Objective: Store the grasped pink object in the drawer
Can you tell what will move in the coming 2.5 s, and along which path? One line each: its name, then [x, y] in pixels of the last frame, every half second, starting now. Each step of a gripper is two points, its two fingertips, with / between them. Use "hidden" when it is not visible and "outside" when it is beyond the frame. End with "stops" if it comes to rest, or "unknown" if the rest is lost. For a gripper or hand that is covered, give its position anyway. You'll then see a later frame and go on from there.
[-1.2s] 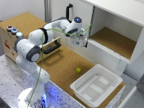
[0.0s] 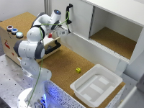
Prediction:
pinkish-red cube: [50, 36] [46, 37] [44, 38] [45, 40] stops
gripper: [52, 33]/[49, 34] [47, 34]/[45, 35] [46, 36]/[44, 37] [48, 32]/[43, 35] [54, 29]/[47, 32] [58, 31]/[50, 33]

